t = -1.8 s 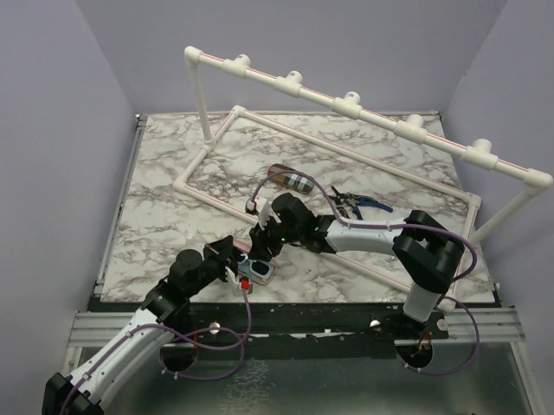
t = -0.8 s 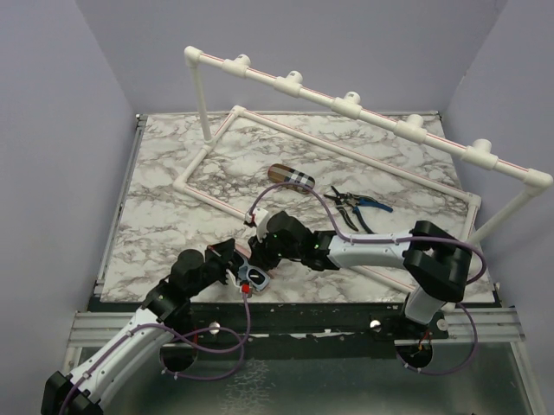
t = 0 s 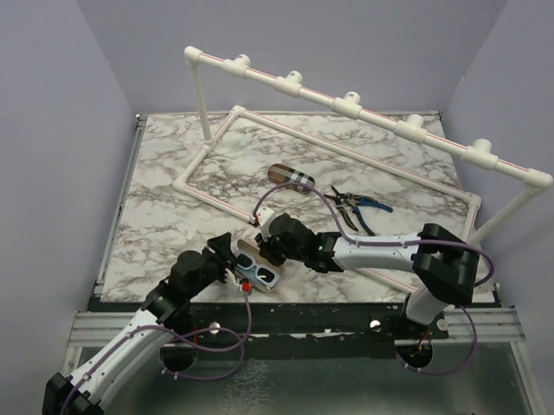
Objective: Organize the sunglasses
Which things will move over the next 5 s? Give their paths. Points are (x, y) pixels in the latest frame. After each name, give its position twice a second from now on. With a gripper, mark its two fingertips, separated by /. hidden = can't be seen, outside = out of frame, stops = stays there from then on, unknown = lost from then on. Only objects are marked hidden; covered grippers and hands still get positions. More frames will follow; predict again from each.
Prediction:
pink glasses case: (258, 264) (265, 259) (267, 255) (270, 252) (268, 253) (262, 258) (261, 262) (260, 267) stops
light blue sunglasses: (255, 268) (263, 262) (266, 258) (268, 254) hidden hidden hidden hidden hidden hidden hidden
robot's left gripper: (230, 235)/(230, 245) (232, 247)/(230, 260) (241, 265)/(240, 269) (250, 258)/(248, 261) (251, 256)/(250, 259) (250, 256)/(249, 259) (250, 256)/(249, 259) (250, 256)/(249, 259) (250, 256)/(248, 260) (249, 254)/(247, 258) (254, 257)/(253, 259)
robot's right gripper: (261, 252)/(263, 249) (273, 245)/(274, 243) (277, 240)/(278, 238) (276, 239)/(278, 238) (266, 254)/(269, 251) (260, 257)/(264, 252) (255, 262)/(263, 252) (250, 269)/(262, 255) (266, 250)/(271, 247) (283, 264)/(284, 264) (269, 261)/(270, 260)

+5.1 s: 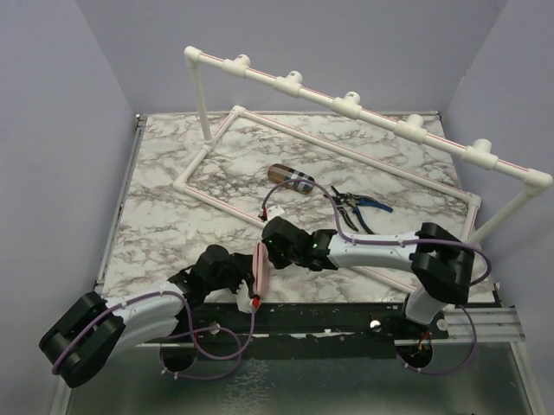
pink glasses case: (261, 269) (258, 270) (249, 272) (246, 272) (244, 272) (247, 271) (260, 262) (280, 220) (280, 201) stops
robot's left gripper: (254, 258)/(252, 260) (245, 253)/(243, 259) (212, 242)/(213, 250) (177, 205)/(204, 222) (135, 201)/(172, 193) (143, 210)/(179, 204) (143, 213)/(179, 207) (144, 212)/(180, 207) (148, 211)/(183, 207) (149, 211)/(184, 207) (164, 211)/(198, 211)
robot's right gripper: (270, 258)/(273, 256) (269, 260)/(282, 254) (243, 254)/(249, 250) (238, 259)/(262, 244) (222, 277)/(245, 258) (228, 277)/(242, 264) (250, 265)/(259, 249) (268, 222)/(276, 206) (269, 210)/(282, 187) (276, 187)/(296, 163) (379, 212)/(411, 217)

